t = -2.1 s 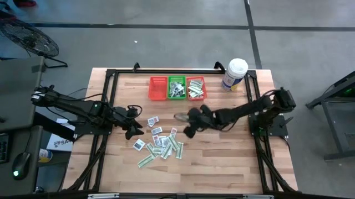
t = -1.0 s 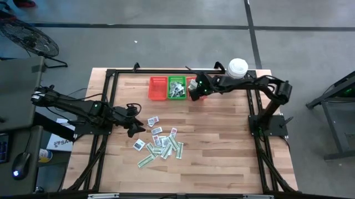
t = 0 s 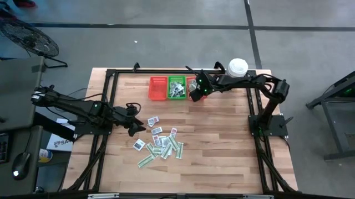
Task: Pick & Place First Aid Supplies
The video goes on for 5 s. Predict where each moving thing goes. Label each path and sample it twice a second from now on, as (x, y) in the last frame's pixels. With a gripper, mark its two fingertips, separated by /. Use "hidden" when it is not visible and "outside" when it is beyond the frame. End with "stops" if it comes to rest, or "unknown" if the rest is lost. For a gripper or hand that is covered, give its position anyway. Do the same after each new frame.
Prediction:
green wrapped bandage: (173, 143) (173, 143) (173, 143) (173, 143) (173, 143) (173, 143) (173, 143) (173, 143) (174, 143) (177, 142) (184, 136)
robot's right gripper: (195, 94)/(198, 92) (195, 89)/(198, 87) (191, 100)/(193, 96) (186, 127)/(187, 122) (182, 147)/(182, 142) (181, 147)/(182, 142) (180, 147)/(181, 141) (180, 149)/(181, 143) (183, 147)/(183, 147) (187, 142)/(187, 142) (191, 132)/(191, 132)

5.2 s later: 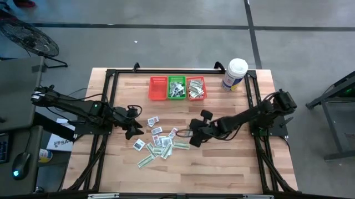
green wrapped bandage: (187, 133) (190, 113) (193, 96) (195, 89) stops
robot's left gripper: (143, 127)/(144, 133) (143, 127)/(144, 133) (143, 126)/(144, 132) (144, 123)/(146, 128) (144, 119)/(147, 124) (146, 114)/(149, 119) (146, 118)/(149, 123) (147, 119)/(149, 124) (147, 121)/(148, 126) (145, 126)/(146, 132) (144, 128)/(145, 134)
robot's right gripper: (191, 126)/(191, 126) (193, 107)/(193, 107) (198, 90)/(198, 90) (202, 85)/(202, 85) (200, 85)/(200, 85) (198, 87)/(199, 85) (196, 86)/(198, 82) (188, 106)/(188, 101) (185, 127)/(186, 121) (181, 146)/(182, 140) (183, 148)/(184, 143)

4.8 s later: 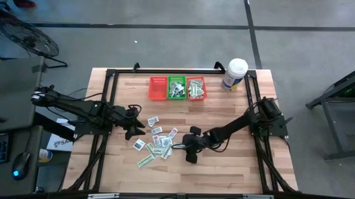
green wrapped bandage: (181, 145) (181, 145) (185, 141) (189, 136) (192, 132) (196, 103) (197, 88) stops
robot's right gripper: (182, 149)/(183, 144) (184, 149)/(185, 143) (185, 148)/(185, 146) (184, 146)/(184, 146) (194, 133)/(194, 133) (199, 107)/(199, 107) (200, 87)/(200, 87) (197, 89)/(197, 89) (195, 92)/(196, 92) (193, 92)/(197, 90) (194, 90)/(197, 87)

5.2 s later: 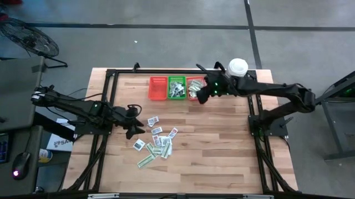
white wipe packet: (153, 120) (153, 120) (153, 120) (153, 120) (153, 120) (153, 120) (153, 120) (154, 120) (154, 120) (156, 119) (155, 103)
robot's left gripper: (144, 125)/(145, 132) (133, 131)/(134, 138) (133, 138)/(133, 145) (143, 127)/(147, 133) (145, 119)/(152, 121) (149, 119)/(155, 121) (149, 120)/(155, 122) (150, 122)/(153, 123) (151, 123)/(152, 123) (152, 122)/(152, 122) (155, 109)/(155, 109)
robot's right gripper: (196, 93)/(200, 90) (197, 110)/(200, 106) (201, 122)/(203, 117) (201, 126)/(203, 121) stops

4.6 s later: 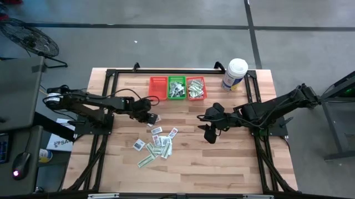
white wipe packet: (156, 118) (155, 99) (155, 87) (155, 88) (157, 93) stops
robot's left gripper: (153, 121)/(153, 121) (155, 104)/(155, 104) (151, 88)/(151, 88) (153, 87)/(153, 87) (156, 89)/(156, 89) (154, 90)/(158, 90) (152, 105)/(155, 108) (149, 111)/(154, 115) (149, 117)/(154, 121) (150, 120)/(155, 123) (149, 121)/(154, 126)

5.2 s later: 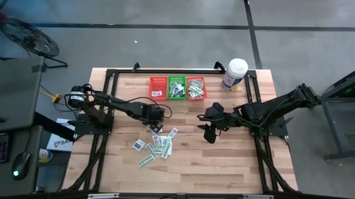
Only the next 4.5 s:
white wipe packet: (152, 122) (152, 122) (152, 122) hidden hidden hidden hidden (156, 88) (156, 89) hidden
robot's left gripper: (147, 121)/(152, 126) (149, 123)/(151, 125) (150, 125)/(150, 125) (149, 124)/(149, 124) (148, 126)/(148, 126) (154, 118)/(154, 118) (157, 95)/(157, 95) (156, 89)/(156, 89) (155, 88)/(158, 89) (154, 89)/(158, 92)

